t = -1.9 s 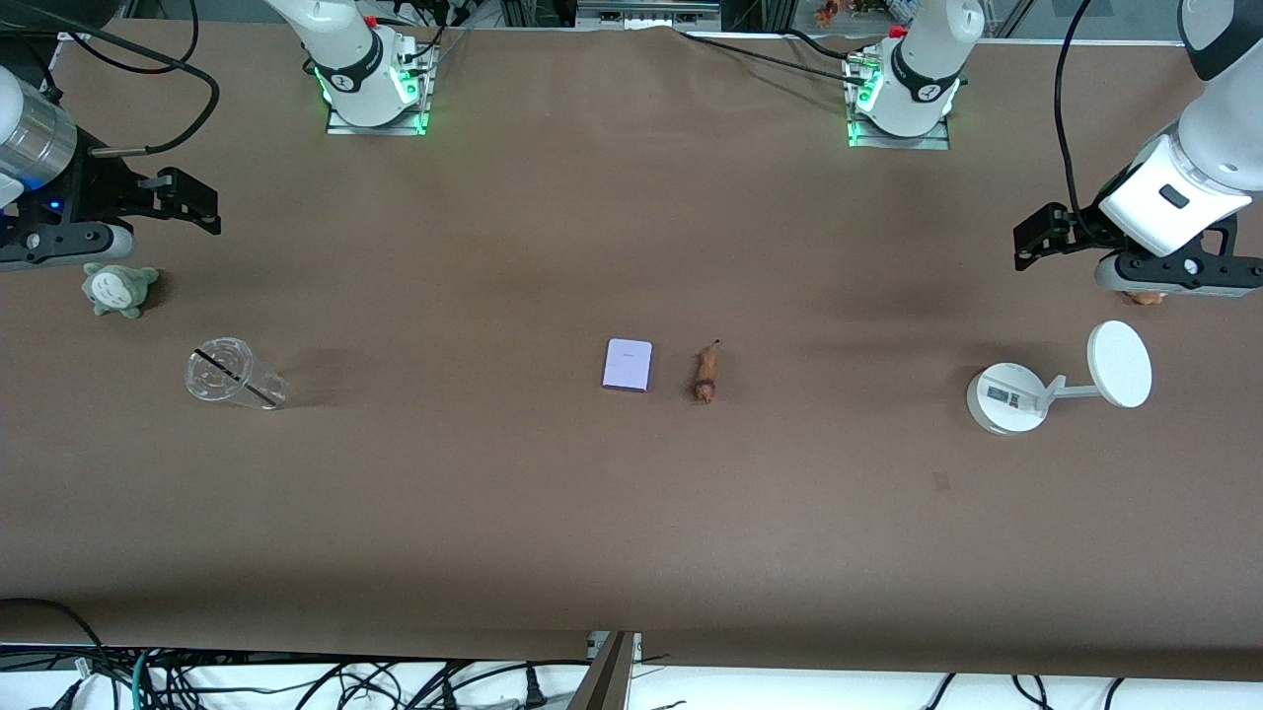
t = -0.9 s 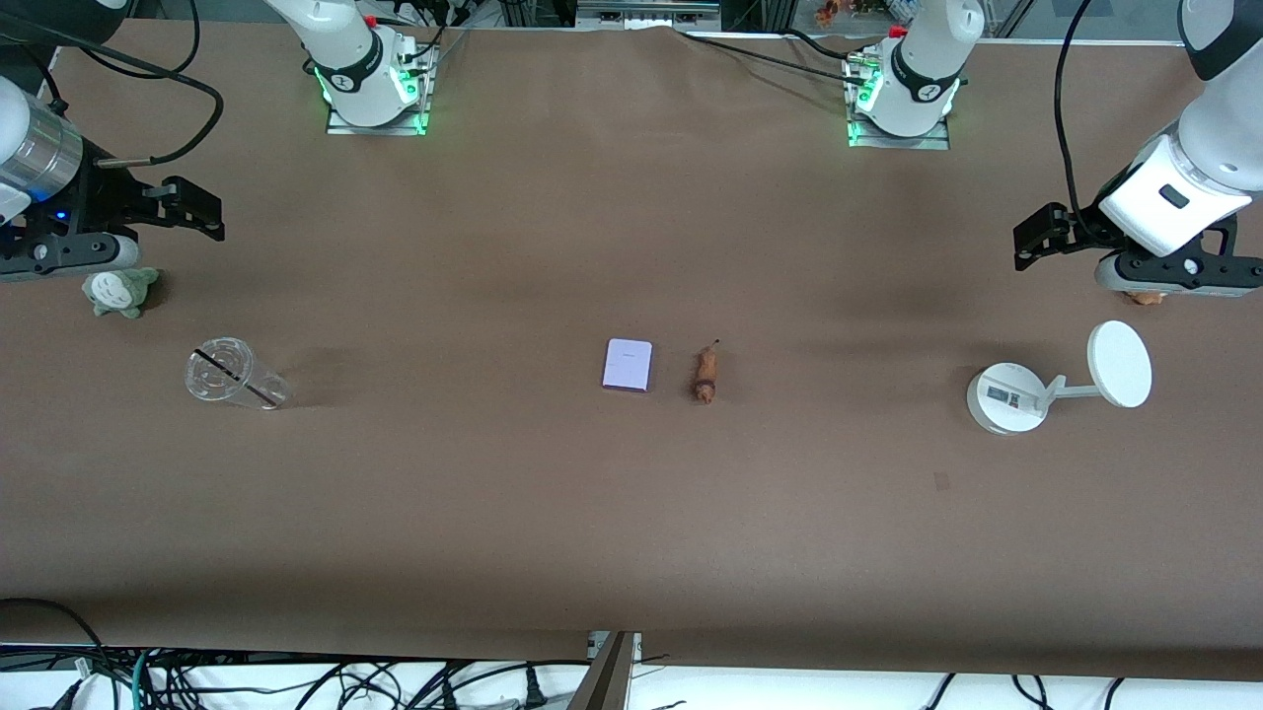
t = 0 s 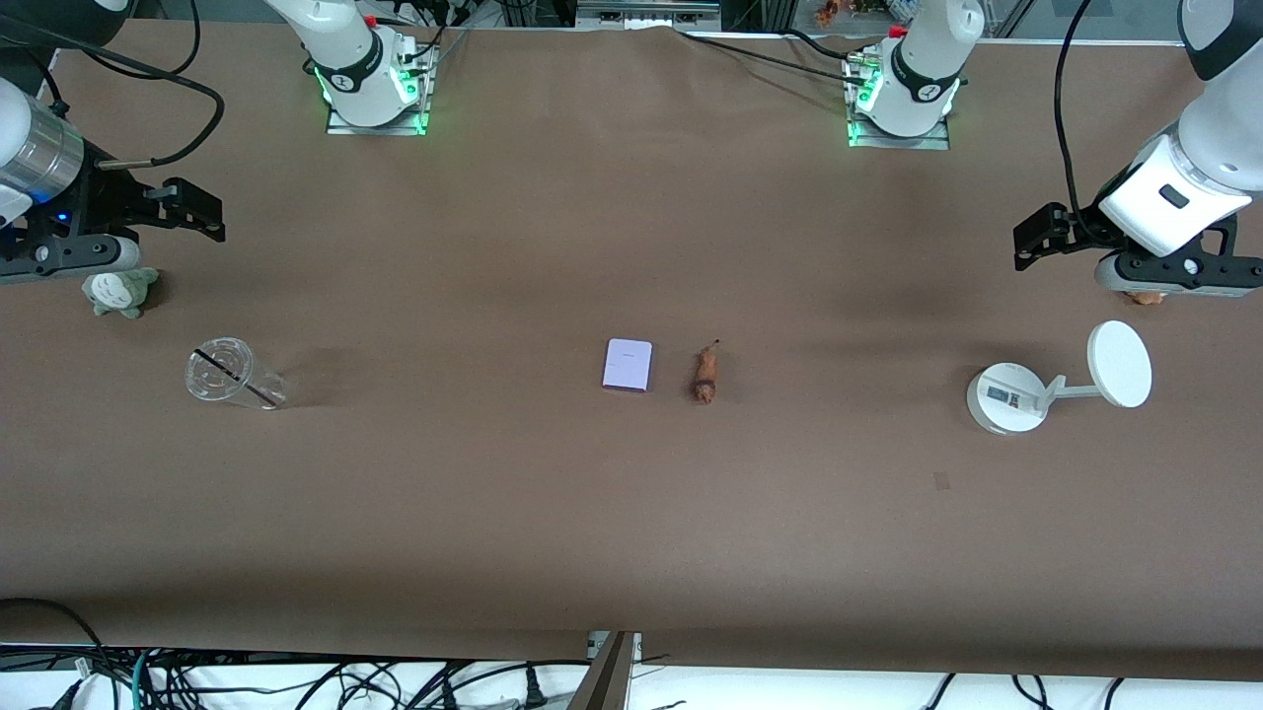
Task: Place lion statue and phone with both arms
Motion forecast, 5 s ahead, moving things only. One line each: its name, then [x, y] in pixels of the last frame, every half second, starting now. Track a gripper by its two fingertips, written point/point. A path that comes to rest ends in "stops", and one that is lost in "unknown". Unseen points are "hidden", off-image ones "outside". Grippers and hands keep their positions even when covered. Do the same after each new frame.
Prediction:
robot's left gripper: [1021, 262]/[1098, 267] [1021, 262]/[1098, 267] [1021, 262]/[1098, 267] [1021, 262]/[1098, 267] [1021, 262]/[1098, 267] [1018, 260]/[1096, 266] [915, 266]/[985, 281] [773, 324]/[834, 338] [693, 357]/[746, 370] [678, 370]/[728, 384] [697, 382]/[720, 389]
robot's right gripper: [141, 243]/[219, 235] [141, 243]/[219, 235] [141, 243]/[219, 235] [141, 244]/[219, 235] [141, 244]/[219, 235] [128, 243]/[206, 236] [106, 244]/[183, 241] [107, 245]/[185, 242] stops

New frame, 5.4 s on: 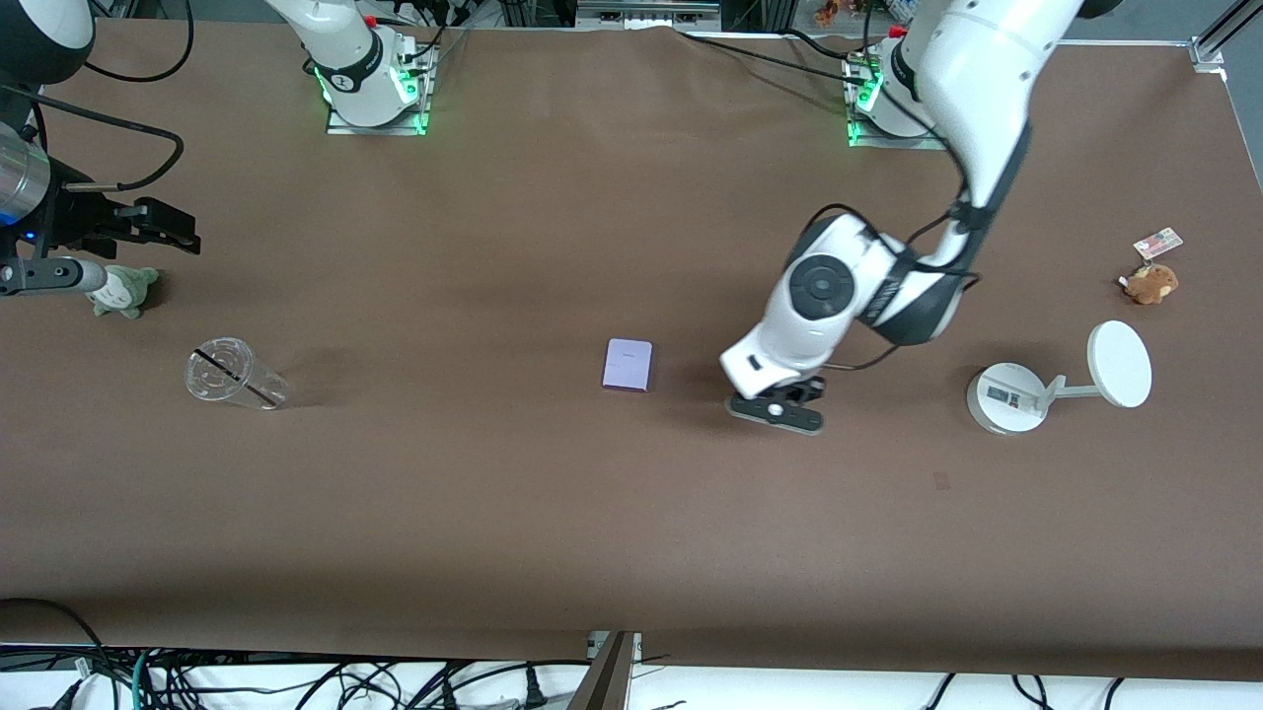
lavender folded phone: [628, 365] [628, 365] [628, 365] [628, 365] [628, 365] [628, 365] [628, 365] [628, 365] [624, 368] [563, 394] [463, 402]
robot's left gripper: [756, 392]/[777, 397] [897, 402]/[920, 406] [906, 399]/[927, 402] [909, 394]/[930, 397] [901, 397]/[956, 405] [956, 393]/[1022, 399] [1020, 366]/[1099, 369] [1062, 317]/[1145, 315] [1054, 278]/[1134, 276] stops
robot's right gripper: [119, 251]/[196, 247] [186, 258]/[260, 252] [361, 298]/[428, 301] [473, 326]/[532, 336] [550, 349]/[603, 362] [580, 367]/[631, 379] [597, 375]/[646, 383] [599, 380]/[647, 385] [602, 385]/[645, 388] [538, 415]/[584, 414] [432, 433]/[478, 429]

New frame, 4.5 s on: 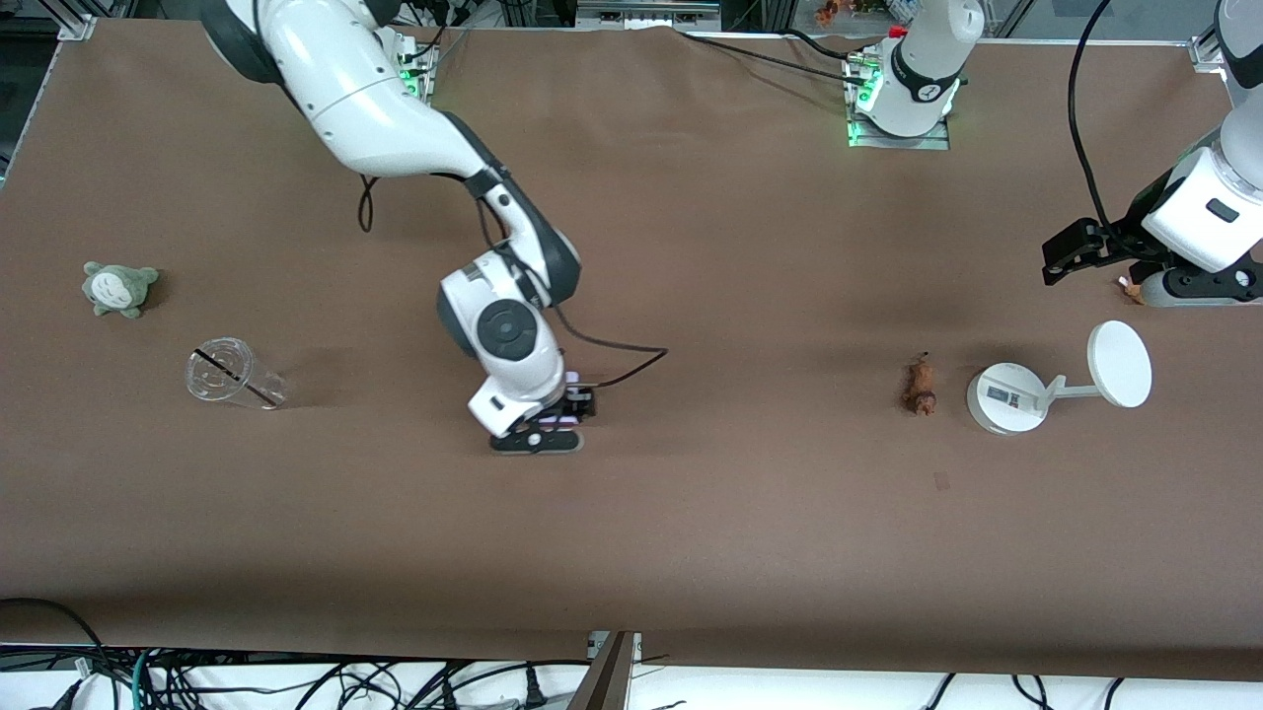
lavender folded phone: [556, 396] [453, 403] [399, 397] [367, 390] [348, 389] stops
robot's right gripper: [530, 417]/[576, 417] [423, 431]/[470, 428] [377, 415]/[423, 412] [342, 409]/[388, 407] [316, 410]/[362, 407] [317, 411]/[362, 408] [312, 411]/[364, 408] [306, 414]/[359, 411] [242, 357]/[308, 353] [164, 270]/[244, 267] [147, 232]/[228, 231]

